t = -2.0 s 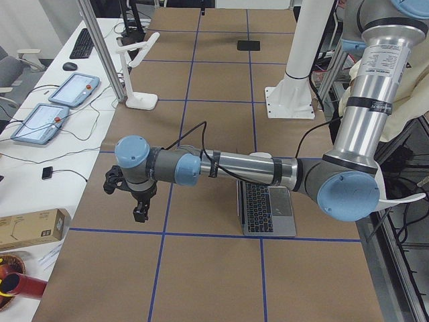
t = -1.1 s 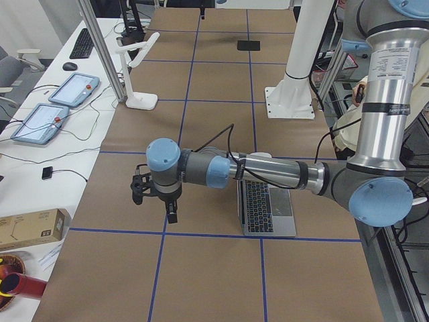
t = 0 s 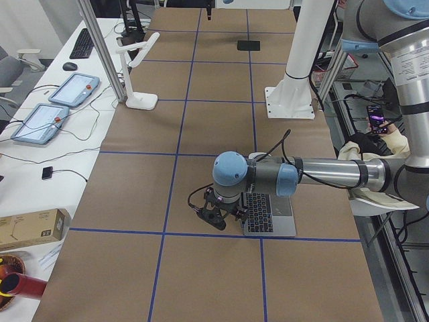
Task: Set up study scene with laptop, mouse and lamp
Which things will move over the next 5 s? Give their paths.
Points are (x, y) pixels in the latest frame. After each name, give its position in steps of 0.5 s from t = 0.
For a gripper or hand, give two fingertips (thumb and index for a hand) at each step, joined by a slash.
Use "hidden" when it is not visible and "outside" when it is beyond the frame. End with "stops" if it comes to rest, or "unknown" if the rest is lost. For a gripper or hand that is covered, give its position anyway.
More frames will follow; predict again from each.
grey laptop: (263, 204) (263, 204) (263, 204) (263, 204) (263, 204) (263, 204) (263, 204) (263, 204) (263, 204) (255, 194) (237, 180)
smartphone: (377, 119) (383, 113) (389, 108) (385, 110) (381, 112) (379, 113) (383, 113) (385, 114) (388, 114) hidden hidden
hand on the right: (385, 123)/(370, 125) (390, 119)/(376, 121) (395, 115)/(381, 117) (392, 115)/(379, 118) (389, 114)/(377, 119) (388, 114)/(377, 120) (391, 116)/(380, 120) (394, 117)/(383, 121) (397, 119)/(387, 122) outside outside
robot's left gripper: (235, 219)/(214, 205) (247, 220)/(224, 210) (250, 213)/(226, 205) (249, 205)/(225, 200) (250, 200)/(227, 196) (251, 194)/(228, 190) (250, 188)/(228, 184) (250, 184)/(230, 181) (240, 182)/(238, 181) (234, 166)/(233, 166) (213, 145)/(212, 144)

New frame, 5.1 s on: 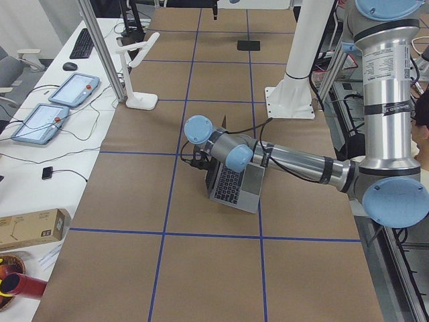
grey laptop: (233, 176) (207, 145) (194, 124) (187, 116) (180, 113) (173, 109) (171, 110) (169, 111) stops
robot's left gripper: (207, 137)/(206, 137) (186, 109)/(185, 109) (176, 92)/(175, 92) (173, 80)/(172, 80) (169, 74)/(168, 74) (162, 80)/(161, 80) (160, 85)/(159, 85) (161, 88)/(160, 87) (171, 91)/(158, 83) (183, 103)/(169, 90) (183, 124)/(174, 108)
robot's right gripper: (217, 20)/(216, 15) (220, 20)/(219, 15) (221, 20)/(220, 14) (223, 20)/(222, 14) (226, 20)/(224, 14) (226, 20)/(225, 14) (227, 20)/(226, 14) (227, 20)/(225, 14) (226, 20)/(225, 14) (225, 20)/(224, 15) (228, 24)/(229, 20)

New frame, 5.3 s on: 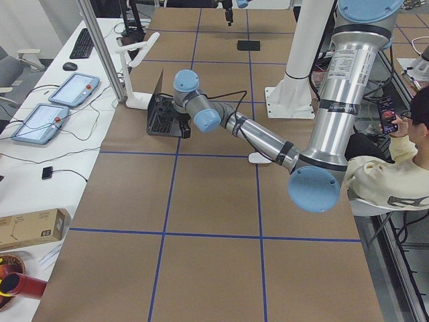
black mouse pad: (249, 46) (249, 46) (249, 46) (249, 46) (249, 46) (249, 46) (249, 46) (248, 46) (248, 48) (238, 47) (227, 47)
robot's left gripper: (183, 136)/(178, 119) (185, 146)/(183, 127) (186, 146)/(184, 127) (186, 147)/(185, 128) (186, 150)/(186, 131) (186, 150)/(186, 131) (185, 150)/(186, 131) (185, 150)/(186, 131) (184, 151)/(185, 132) (181, 157)/(183, 137) (177, 167)/(180, 146)
robot's right gripper: (231, 26)/(232, 23) (235, 31)/(237, 29) (239, 34)/(240, 33) (243, 37)/(244, 36) (245, 40)/(246, 38) (247, 43)/(247, 41) (246, 44)/(247, 41) (247, 45)/(247, 43) (246, 44)/(246, 44) (239, 43)/(239, 43) (223, 41)/(223, 41)

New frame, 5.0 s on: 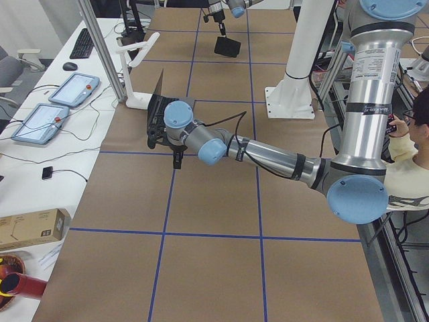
black mouse pad: (227, 47) (210, 42) (201, 41) (197, 43) (194, 46) (192, 56) (191, 77) (191, 87) stops
robot's left gripper: (177, 166)/(180, 146) (171, 185)/(174, 164) (176, 202)/(179, 180) (179, 205)/(182, 183) (180, 206)/(183, 184) (181, 206)/(184, 185) (181, 206)/(184, 185) (181, 207)/(184, 185) (183, 197)/(183, 175) (200, 177)/(198, 158) (221, 164)/(218, 147)
robot's right gripper: (224, 41)/(224, 41) (209, 37)/(209, 37) (199, 32)/(199, 32) (197, 38)/(197, 37) (195, 42)/(195, 41) (189, 44)/(189, 44) (185, 46)/(186, 45) (184, 48)/(188, 42) (195, 49)/(198, 40) (204, 44)/(204, 36) (211, 34)/(209, 26)

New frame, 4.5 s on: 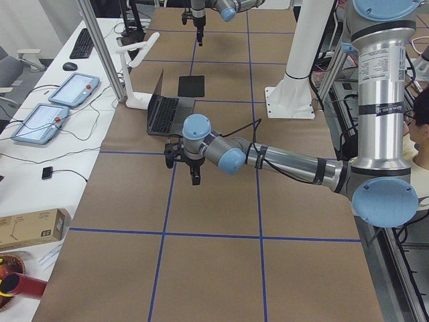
white computer mouse: hidden hidden (260, 158) (260, 158) (260, 158) (260, 158) (256, 149) (250, 134) (232, 108) (217, 91) (206, 82)
robot's left gripper: (198, 179)/(196, 159) (219, 165)/(216, 148) (237, 161)/(235, 146) (253, 163)/(252, 149) (261, 166)/(261, 152) (264, 166)/(264, 154) (264, 164)/(264, 156) (256, 145)/(257, 136) (236, 115)/(237, 106) (219, 96)/(220, 87) (208, 88)/(208, 80)
robot's right gripper: (203, 45)/(203, 37) (210, 35)/(209, 27) (216, 31)/(213, 23) (217, 30)/(213, 23) (216, 30)/(213, 22) (216, 29)/(213, 22) (216, 29)/(213, 22) (215, 29)/(212, 21) stops

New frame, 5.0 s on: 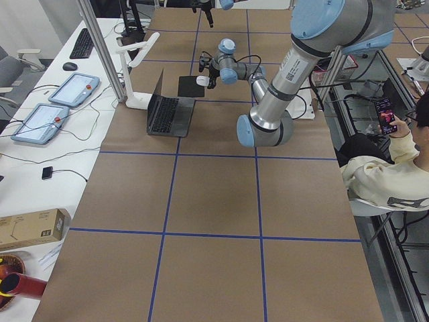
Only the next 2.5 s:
white computer mouse: (206, 82) (201, 84) (196, 85) (191, 87) stops
robot's left gripper: (208, 88)/(208, 80) (198, 85)/(198, 78) (196, 89)/(196, 81) (198, 87)/(199, 75) (204, 92)/(206, 80) (194, 114)/(198, 103)
robot's right gripper: (212, 28)/(209, 20) (212, 26)/(209, 19) (212, 26)/(209, 18) (210, 24)/(208, 17) (208, 22)/(207, 15) (208, 20)/(208, 12)

